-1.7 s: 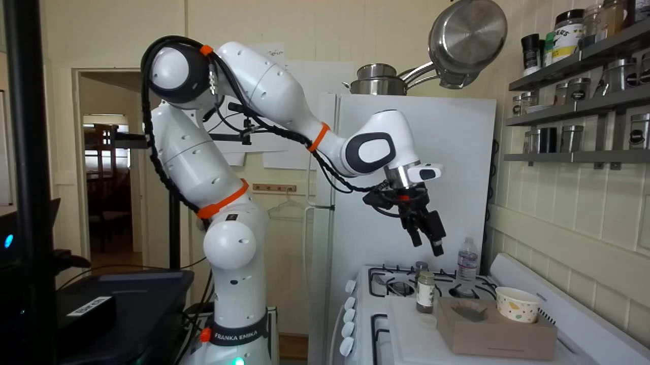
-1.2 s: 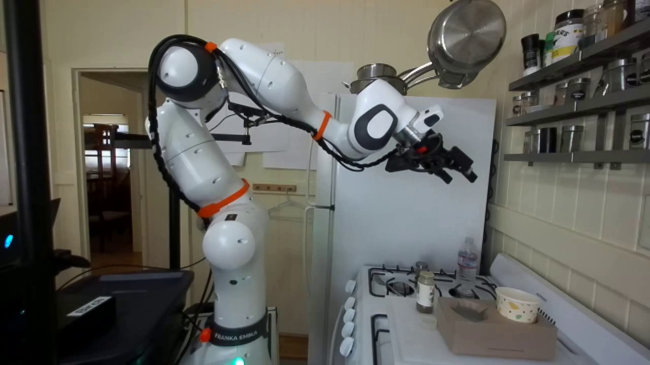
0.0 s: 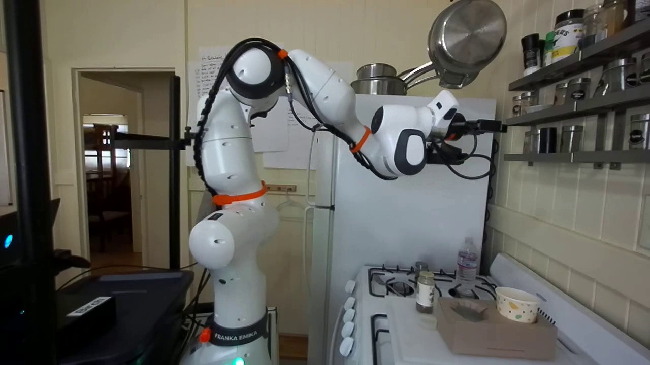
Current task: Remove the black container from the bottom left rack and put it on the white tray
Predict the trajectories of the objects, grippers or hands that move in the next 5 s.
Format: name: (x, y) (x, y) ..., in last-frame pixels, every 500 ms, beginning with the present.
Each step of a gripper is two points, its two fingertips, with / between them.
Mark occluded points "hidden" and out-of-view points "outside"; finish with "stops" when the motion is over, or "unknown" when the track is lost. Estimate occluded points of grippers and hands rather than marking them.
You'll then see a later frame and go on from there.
gripper: (504, 130)/(479, 133) (514, 132)/(488, 137) (525, 140)/(499, 144) (534, 139)/(508, 141) (548, 144)/(521, 145) (547, 142)/(521, 143) (556, 143)/(530, 142) (554, 143)/(532, 142) (555, 144)/(533, 143) (557, 142)/(536, 141) (557, 143)/(538, 142)

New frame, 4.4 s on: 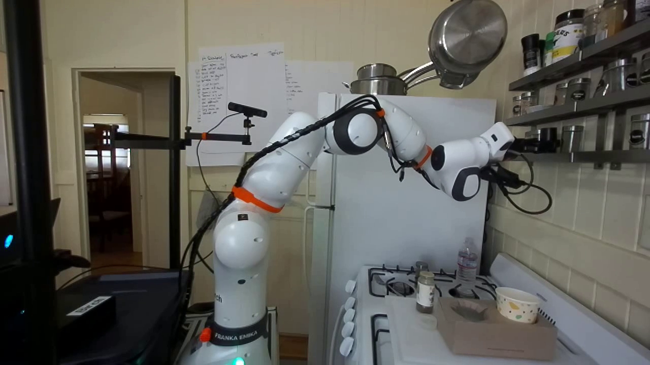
black cylindrical container: (548, 142) (548, 142) (550, 141) (549, 141) (545, 140) (543, 139) (540, 138) (537, 138) (532, 138) (527, 129) (521, 134)
gripper: (557, 143)/(536, 142) (557, 142)/(537, 141) (557, 142)/(544, 141) (555, 142)/(543, 142) (550, 141)/(538, 141) (550, 135)/(538, 138) (544, 132)/(533, 137) (542, 133)/(532, 139) (536, 133)/(526, 139) (532, 125)/(522, 132) (525, 129)/(515, 136)

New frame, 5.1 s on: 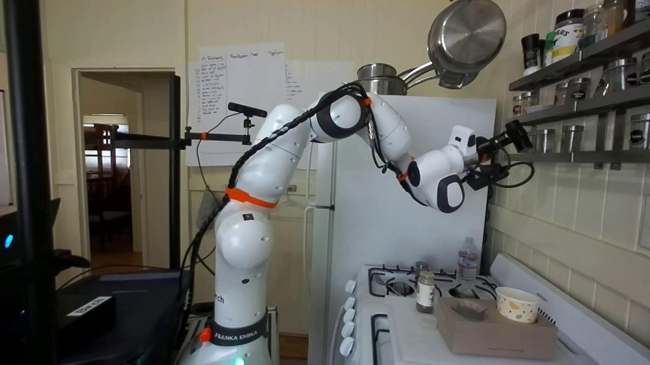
black cylindrical container: (519, 136) (483, 151) (455, 158) (457, 170) (472, 193) (471, 210) (467, 232) (463, 255) (477, 278) (473, 286) (465, 290)
gripper: (523, 132)/(513, 139) (493, 147)/(484, 150) (457, 159)/(448, 159) (459, 170)/(451, 166) (480, 201)/(469, 196) (478, 211)/(467, 207) (460, 230)/(450, 228) (467, 259)/(460, 255) (482, 283)/(475, 277) (479, 292)/(472, 286) (468, 295)/(461, 289)

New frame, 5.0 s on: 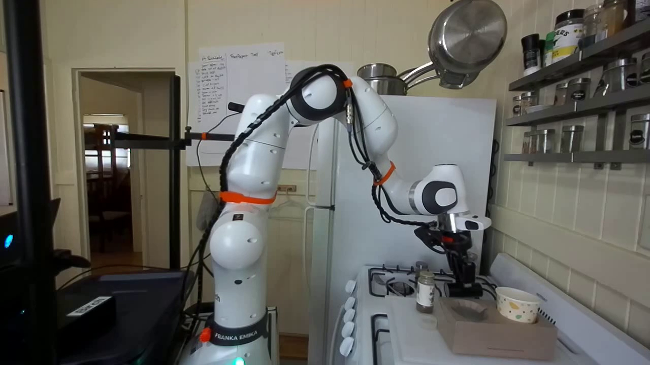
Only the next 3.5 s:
gripper: (468, 295)/(461, 289) (471, 301)/(465, 295) (468, 304)/(462, 298) (466, 304)/(460, 297) (467, 305)/(461, 298) (471, 305)/(460, 292) (474, 300)/(462, 287) (468, 277)/(454, 265)

